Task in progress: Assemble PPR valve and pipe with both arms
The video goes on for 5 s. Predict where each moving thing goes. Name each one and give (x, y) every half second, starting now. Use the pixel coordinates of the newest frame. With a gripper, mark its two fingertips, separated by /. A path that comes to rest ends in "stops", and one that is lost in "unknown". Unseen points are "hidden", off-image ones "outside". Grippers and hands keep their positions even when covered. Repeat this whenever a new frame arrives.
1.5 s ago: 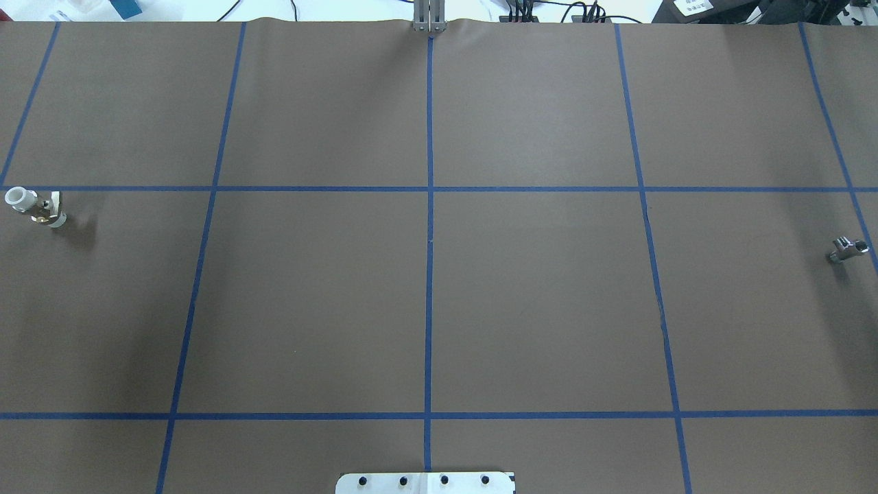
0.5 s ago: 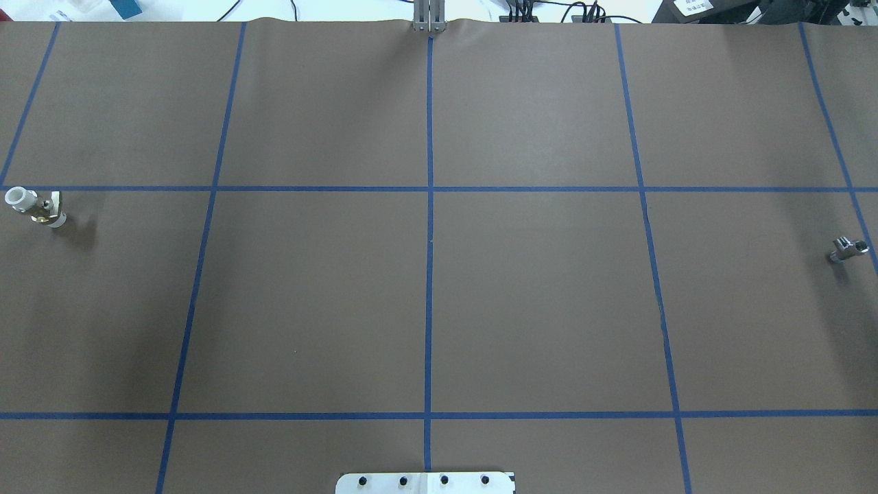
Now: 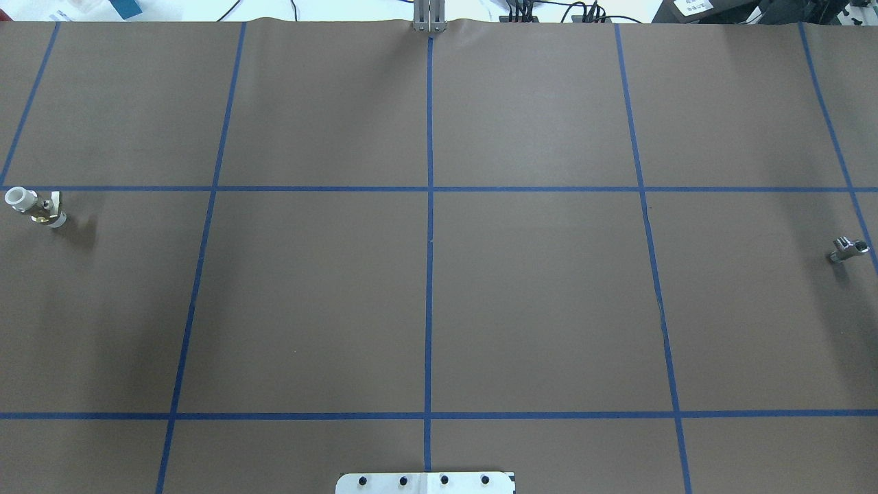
robot's left gripper: outside outside outside outside outside outside/(24, 179) outside/(46, 189) (4, 193)/(52, 198) (4, 198)/(51, 203) (13, 200)/(50, 205) (26, 195)/(49, 198)

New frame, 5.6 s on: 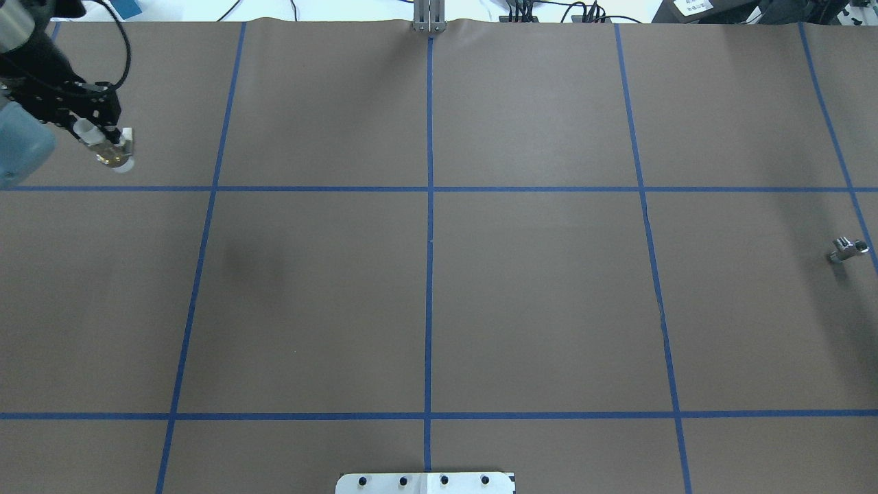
white and brass PPR valve: (106, 144) (234, 149) (308, 170) (377, 192) (433, 210) stops
robot's left gripper: (89, 141)/(117, 141) (273, 146)/(302, 143) (389, 166)/(415, 163) (411, 196)/(436, 195) (417, 205)/(442, 204) (417, 207)/(441, 206) (417, 207)/(441, 206) (409, 207)/(455, 205) (400, 195)/(453, 192) (319, 158)/(379, 155) (196, 143)/(258, 146)

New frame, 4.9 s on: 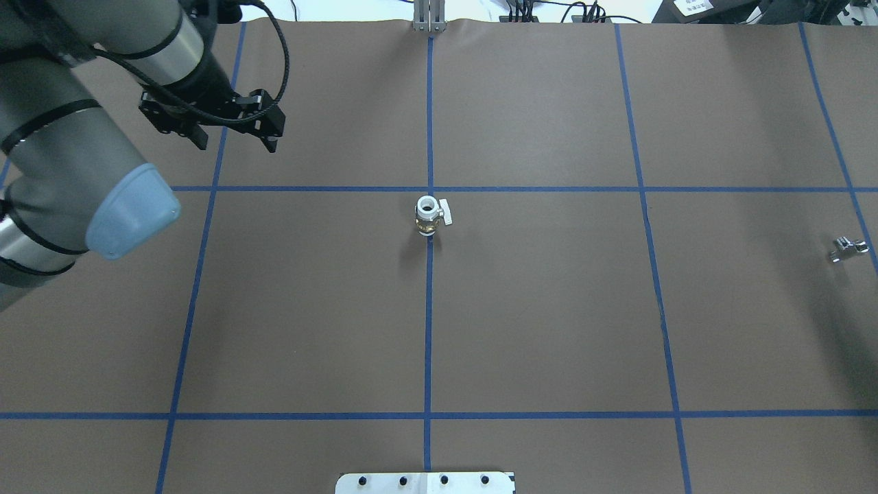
chrome pipe fitting: (846, 250) (846, 250) (846, 250) (846, 250) (846, 250) (846, 250) (847, 247) (848, 235) (844, 217) (783, 113) (605, 113)
robot's left gripper: (211, 144)/(274, 146) (170, 142)/(233, 148) (170, 143)/(232, 149) (170, 144)/(233, 150) (171, 145)/(233, 150) (172, 145)/(234, 151) (172, 145)/(234, 151) (171, 145)/(234, 151) (170, 146)/(233, 151) (132, 145)/(193, 155) (68, 144)/(128, 159)
robot's right gripper: outside (860, 239)/outside (844, 255)/outside (826, 250)/(866, 234) (824, 254)/(859, 240) (827, 257)/(854, 245) (830, 257)/(850, 249) (833, 255)/(844, 251) (834, 225)/(845, 221) (768, 117)/(783, 115) (580, 114)/(598, 115)

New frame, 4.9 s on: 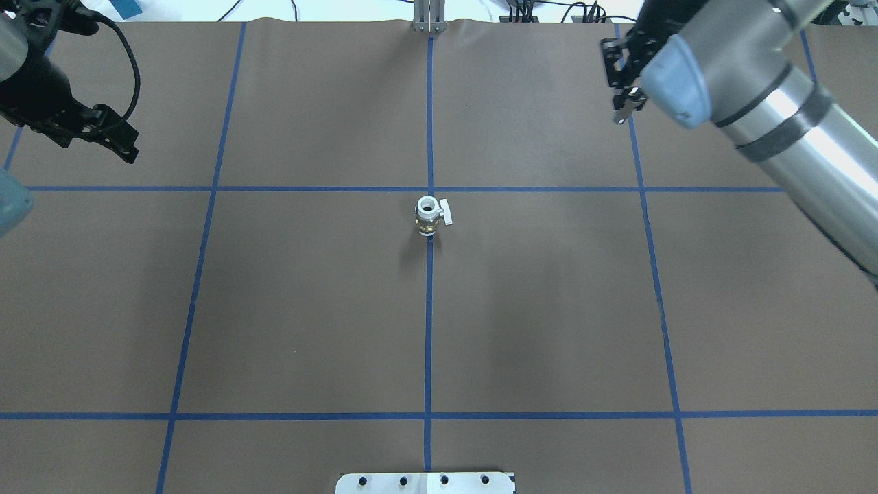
chrome pipe fitting: (627, 108) (496, 139) hidden hidden hidden hidden hidden hidden hidden hidden hidden
robot's left gripper: (75, 142)/(135, 157) (57, 152)/(117, 167) stops
robot's right gripper: (615, 109)/(632, 110) (463, 147)/(480, 149) (418, 180)/(434, 183) (413, 182)/(429, 185) (417, 183)/(433, 186) (422, 187)/(437, 190) (417, 187)/(432, 190) stops

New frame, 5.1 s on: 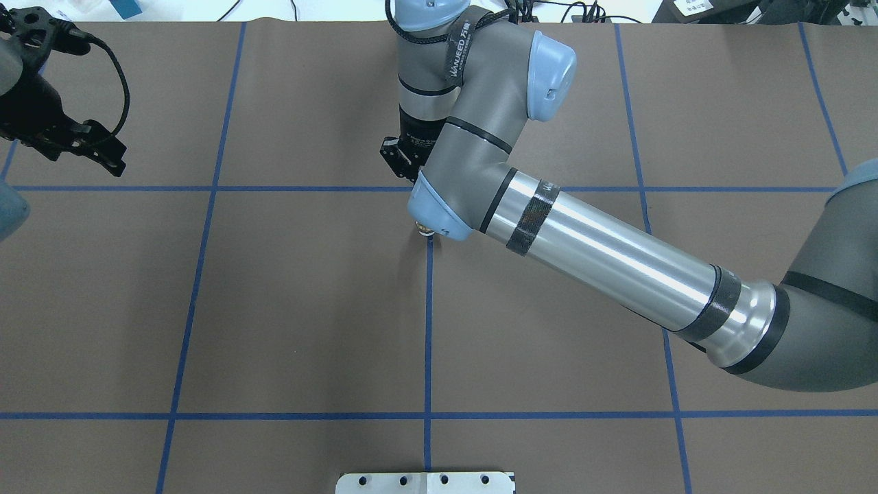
robot's left gripper: (62, 156)/(120, 171) (61, 157)/(120, 172) (61, 157)/(120, 172) (61, 157)/(120, 172) (62, 156)/(120, 171) (62, 156)/(121, 170) (52, 155)/(109, 172) outside outside outside outside
robot's right gripper: (417, 194)/(433, 197) (418, 199)/(434, 202) (418, 201)/(433, 203) (415, 199)/(431, 202) (407, 196)/(440, 202) (395, 183)/(448, 194) (472, 142)/(529, 151) (702, 137)/(757, 128) (867, 135)/outside outside outside

